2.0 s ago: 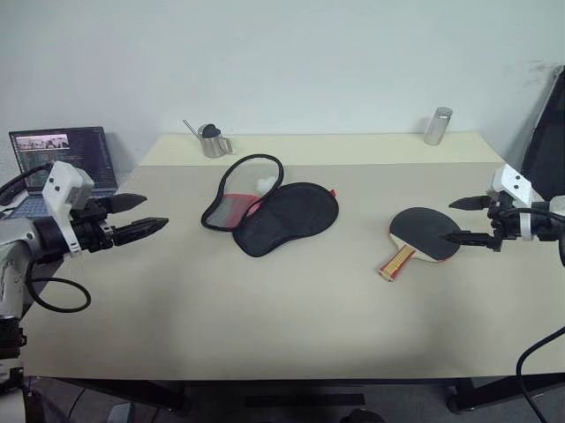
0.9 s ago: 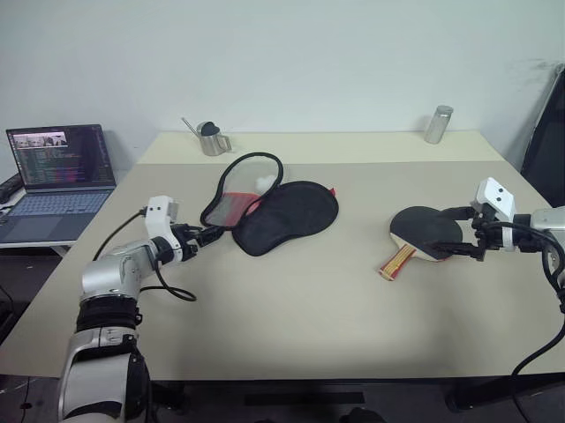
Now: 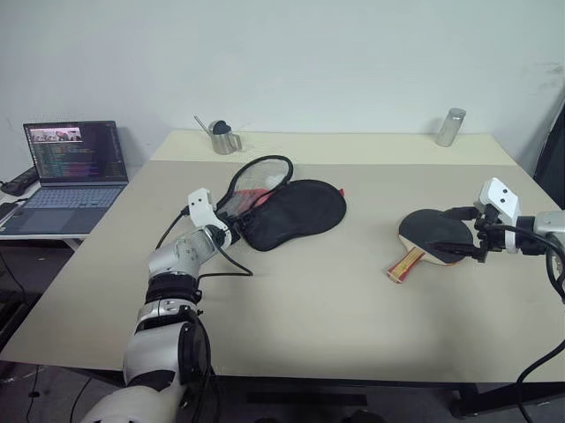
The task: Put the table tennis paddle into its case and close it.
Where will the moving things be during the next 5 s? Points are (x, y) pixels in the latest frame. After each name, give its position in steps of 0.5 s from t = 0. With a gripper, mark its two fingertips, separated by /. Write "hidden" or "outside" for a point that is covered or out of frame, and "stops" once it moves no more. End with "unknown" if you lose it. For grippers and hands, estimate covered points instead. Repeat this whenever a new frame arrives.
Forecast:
black and red paddle case: (279, 204) (281, 206) (284, 209) (289, 217) (302, 210) (321, 208) (314, 207) (311, 207) stops
white plush keychain: (275, 182) (275, 182) (275, 183) (280, 185) (284, 184) (287, 183) (282, 182) stops
left gripper: (242, 211)/(252, 215) (248, 218)/(256, 223) (253, 229)/(260, 237) (261, 243)/(268, 251) (278, 235)/(283, 242) (296, 231)/(301, 238) (275, 237)/(285, 244) (257, 236)/(270, 240) (257, 210)/(265, 209) (242, 210)/(249, 207) (254, 219)/(261, 218)

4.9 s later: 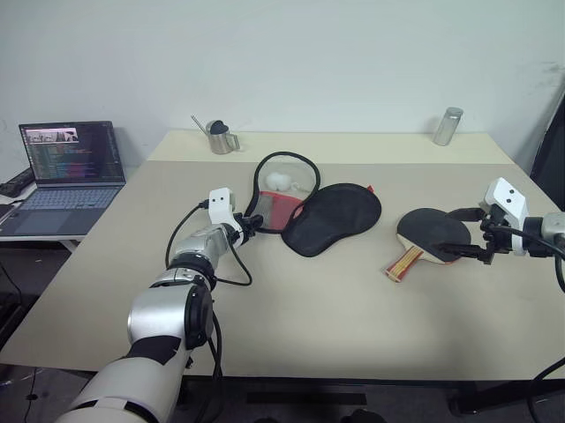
black and red paddle case: (310, 206) (302, 202) (294, 199) (290, 199) (299, 201) (308, 203) (310, 203) (316, 204) (313, 204) (317, 203) (321, 203)
left gripper: (256, 219)/(263, 218) (246, 219)/(252, 221) (236, 219)/(241, 224) (235, 223)/(239, 230) (248, 226)/(252, 232) (260, 228)/(265, 234) (264, 230)/(268, 236) (272, 230)/(276, 236) (269, 234)/(274, 240) (276, 231)/(281, 237) (282, 229)/(286, 236)

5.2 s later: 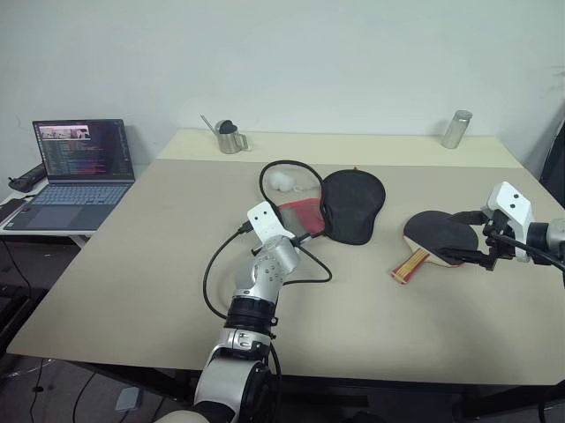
black and red paddle case: (323, 203) (321, 203) (318, 204) (311, 203) (298, 203) (293, 206) (291, 205) (286, 204) stops
table tennis paddle: (436, 242) (434, 242) (432, 241) (424, 238) (411, 234) (404, 229) (387, 204) (326, 171) (320, 189) (320, 194) (319, 196)
white plush keychain: (281, 182) hidden hidden (270, 183) (258, 185) (253, 188) (250, 186) (245, 184) stops
left gripper: (283, 229)/(288, 235) (290, 208)/(305, 211) (283, 199)/(305, 208) (269, 214)/(291, 237) (273, 219)/(294, 243) (264, 217)/(286, 239) (248, 215)/(272, 236) (228, 223)/(251, 244) (231, 229)/(257, 249) (233, 227)/(258, 247) (234, 225)/(260, 245)
right gripper: (447, 218)/(434, 249) (440, 217)/(421, 243) (430, 219)/(407, 233) (417, 230)/(394, 234) (404, 243)/(383, 244) (398, 241)/(379, 240) (387, 220)/(373, 217) (335, 197)/(322, 195) (325, 215)/(311, 215) (327, 214)/(311, 212) (329, 209)/(312, 207)

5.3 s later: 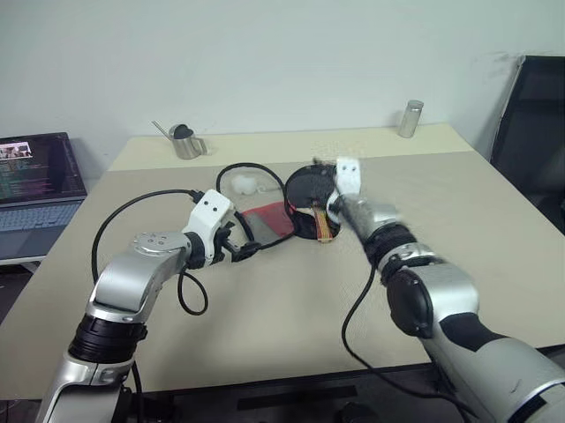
black and red paddle case: (284, 204) (285, 204) (285, 204) (293, 205) (294, 204) (296, 203) (296, 203) (300, 201) (313, 196) (327, 200) (326, 199)
table tennis paddle: (319, 197) (320, 197) (320, 197) (327, 200) (328, 200) (329, 199) (328, 199) (330, 199) (334, 198) (328, 197) (327, 197)
white plush keychain: (245, 184) (245, 185) (245, 185) (254, 187) (255, 186) (257, 185) (257, 184) (259, 184) (261, 183) (255, 183) (254, 184)
left gripper: (235, 224)/(261, 244) (242, 222)/(267, 244) (244, 222)/(268, 244) (244, 222)/(268, 243) (239, 221)/(258, 234) (235, 221)/(247, 226) (237, 221)/(245, 219) (252, 216)/(258, 218) (276, 200)/(282, 203) (327, 210)/(334, 208) (258, 206)/(266, 208)
right gripper: (330, 206)/(313, 204) (324, 206)/(317, 208) (320, 214)/(314, 218) (334, 210)/(328, 211) (342, 206)/(336, 208) (351, 202)/(345, 205) (350, 198)/(343, 203) (340, 199)/(334, 203) (334, 199)/(327, 203) (351, 190)/(344, 193) (349, 214)/(343, 218)

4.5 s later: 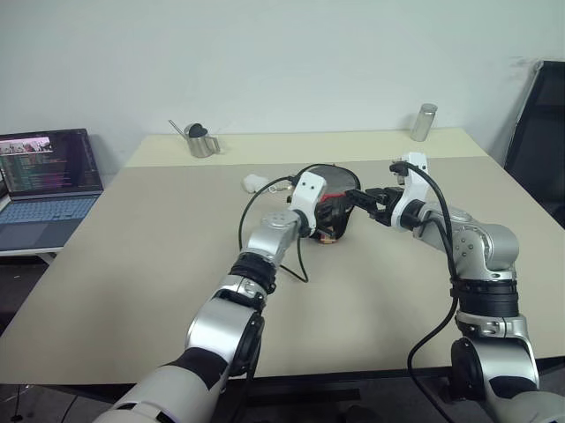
black and red paddle case: (327, 200) (326, 199) (325, 199) (325, 200) (324, 200) (322, 201) (321, 201) (320, 200) (320, 201) (318, 217) (321, 252)
table tennis paddle: (328, 197) (327, 197) (326, 197) (326, 197) (325, 197) (324, 198) (323, 198) (322, 199) (322, 199) (320, 216) (323, 251)
white plush keychain: (255, 183) (254, 184) (254, 184) (254, 184) (254, 184) (253, 185) (251, 186) (251, 186) (251, 186) (256, 185) (259, 207)
left gripper: (327, 210)/(334, 208) (258, 206)/(266, 208) (254, 214)/(262, 216) (251, 222)/(258, 224) (247, 230)/(254, 233) (246, 232)/(254, 235) (246, 232)/(254, 234) (250, 231)/(258, 234) (253, 230)/(261, 233) (255, 231)/(263, 233) (257, 232)/(265, 234)
right gripper: (351, 190)/(344, 193) (349, 214)/(343, 218) (343, 212)/(337, 216) (338, 209)/(332, 214) (333, 208)/(328, 213) (331, 211)/(325, 216) (329, 211)/(323, 217) (330, 219)/(325, 225) (330, 221)/(325, 227) (336, 242)/(332, 249) (351, 283)/(349, 291)

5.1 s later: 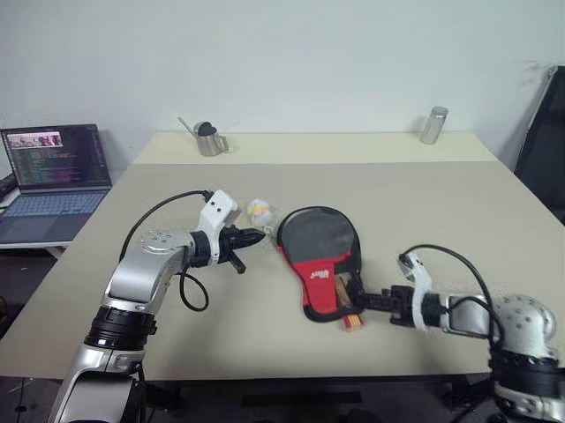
black and red paddle case: (322, 260) (325, 271) (328, 282) (326, 289) (328, 293) (330, 298) (330, 298) (330, 298) (328, 296) (326, 293) (325, 291)
table tennis paddle: (324, 259) (326, 271) (328, 282) (327, 289) (329, 292) (332, 295) (332, 295) (332, 295) (329, 292) (326, 287) (325, 285)
white plush keychain: (260, 212) (264, 221) (267, 230) stops
left gripper: (258, 232)/(266, 234) (263, 232)/(271, 235) (267, 233)/(275, 235) (270, 236)/(277, 239) (273, 242)/(280, 245) (275, 248)/(282, 251) (273, 256)/(280, 259) (269, 260)/(276, 264) (266, 260)/(274, 264) (265, 260)/(272, 263) (263, 251)/(270, 254)
right gripper: (354, 292)/(352, 300) (361, 300)/(359, 309) (368, 308)/(366, 318) (374, 332)/(379, 351) (386, 356)/(400, 387) (397, 381)/(420, 421) (383, 390)/(413, 421) (367, 387)/(399, 421) (357, 381)/(384, 421) (351, 372)/(374, 416) (367, 319)/(386, 363)

